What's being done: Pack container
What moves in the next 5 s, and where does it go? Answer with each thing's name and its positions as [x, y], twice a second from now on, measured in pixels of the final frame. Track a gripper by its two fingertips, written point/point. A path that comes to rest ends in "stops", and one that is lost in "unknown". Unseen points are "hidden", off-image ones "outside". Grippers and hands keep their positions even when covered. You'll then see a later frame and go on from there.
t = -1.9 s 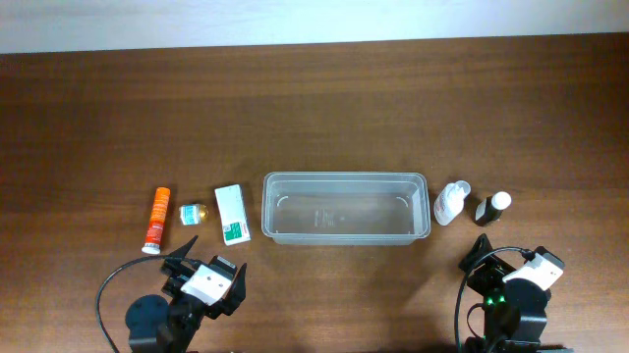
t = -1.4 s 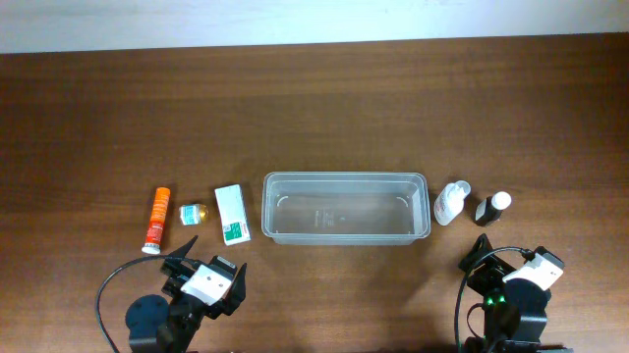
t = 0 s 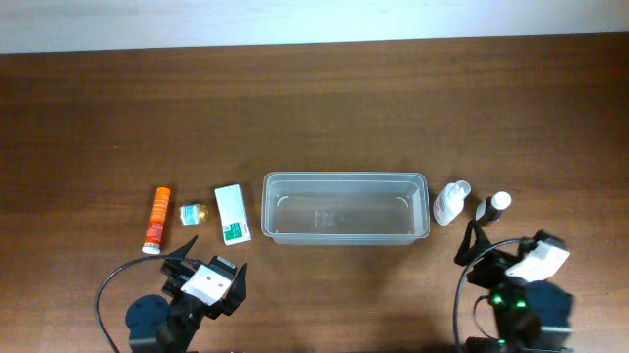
white plastic bottle: [451, 202] [451, 202] [451, 202] [451, 202] [451, 202] [452, 199] [455, 195] [447, 186] [420, 205] [407, 217] [407, 217]
robot's right gripper: [474, 219]/[519, 237] [478, 171]/[532, 187] [442, 178]/[474, 185] [445, 182]/[470, 188] [448, 186]/[469, 191] [451, 193]/[462, 196] [460, 195]/[464, 196] [451, 179]/[456, 179] [414, 194]/[418, 194] [408, 215]/[412, 216] [396, 197]/[422, 201]

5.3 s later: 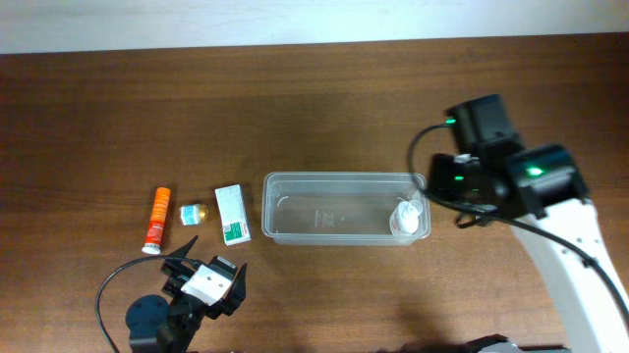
dark bottle with white cap: hidden [491, 209] [491, 209] [491, 209] [491, 206] [496, 198] hidden hidden hidden [379, 220] [379, 220]
robot's right gripper: [434, 179]/[468, 187] [492, 181]/[525, 195] [489, 193]/[513, 202] [486, 193]/[506, 201] [485, 202]/[496, 206] [491, 205]/[497, 207] [470, 162]/[478, 163] [379, 188]/[386, 188] [372, 220]/[378, 220] [361, 214]/[390, 215] [423, 161]/[476, 175]

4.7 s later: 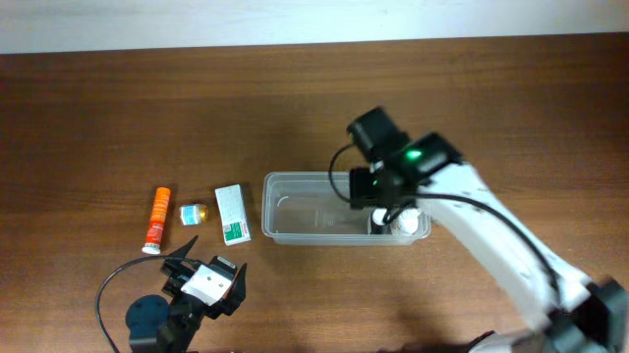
robot's left gripper: [197, 239]/[242, 265] [197, 239]/[242, 265] [192, 235]/[238, 260] [164, 218]/[220, 235] [114, 160]/[171, 170] [130, 186]/[178, 186] [112, 217]/[152, 212] [116, 216]/[159, 215] [122, 212]/[164, 213] [142, 218]/[163, 219] [145, 213]/[156, 214]
robot's right gripper: [359, 193]/[394, 193] [484, 160]/[536, 189] [528, 165]/[574, 205] stops

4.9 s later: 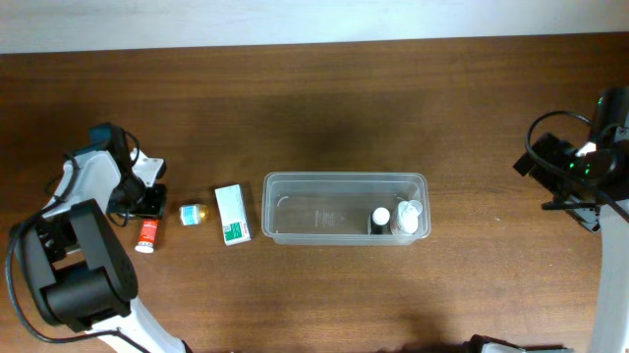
orange tube: [150, 220] [210, 173] [273, 141] [339, 170] [364, 194] [371, 193] stops
robot's left gripper: [147, 215]/[158, 216] [147, 141]/[159, 143] [283, 129]/[290, 138] [345, 163]/[347, 174] [370, 189]/[370, 200] [378, 188]/[378, 199] [384, 178]/[385, 203] [338, 129]/[352, 153] [183, 143]/[202, 144] [167, 184]/[203, 180] [160, 184]/[186, 180]

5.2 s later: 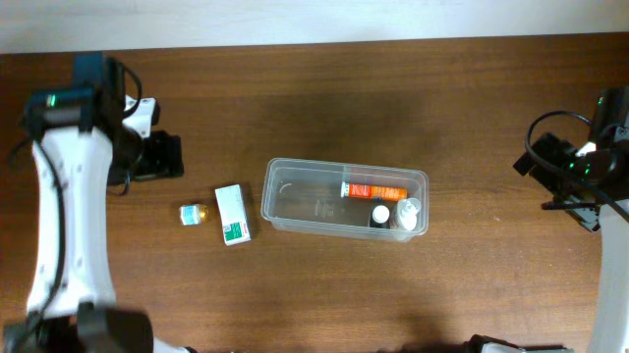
small jar with blue label and gold lid: [194, 214] [194, 214] [194, 214] [194, 214] [196, 215] hidden hidden hidden hidden [347, 216] [347, 216]
robot's left gripper: [141, 176]/[184, 170] [163, 209]/[200, 205] [182, 209]/[212, 209] [180, 216]/[209, 216] [183, 218]/[207, 217] [176, 187]/[199, 186] [272, 158]/[296, 163] [329, 201]/[352, 205] [336, 212]/[361, 217] [329, 201]/[356, 204] [208, 162]/[260, 153]

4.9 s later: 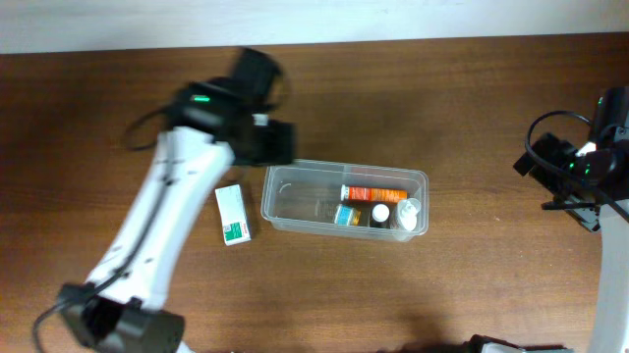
white and green box: [233, 215] [233, 215] [233, 215] [231, 215] [227, 205] [260, 151] [306, 186] [310, 193] stops
robot's left gripper: [227, 159]/[280, 153] [205, 208]/[246, 197] [213, 226]/[248, 215] [214, 221]/[244, 213] [220, 211]/[233, 210] [248, 134]/[262, 140] [310, 165]/[314, 187] [301, 171]/[303, 193] [221, 131]/[265, 170] [60, 257]/[150, 266] [75, 286]/[155, 283]

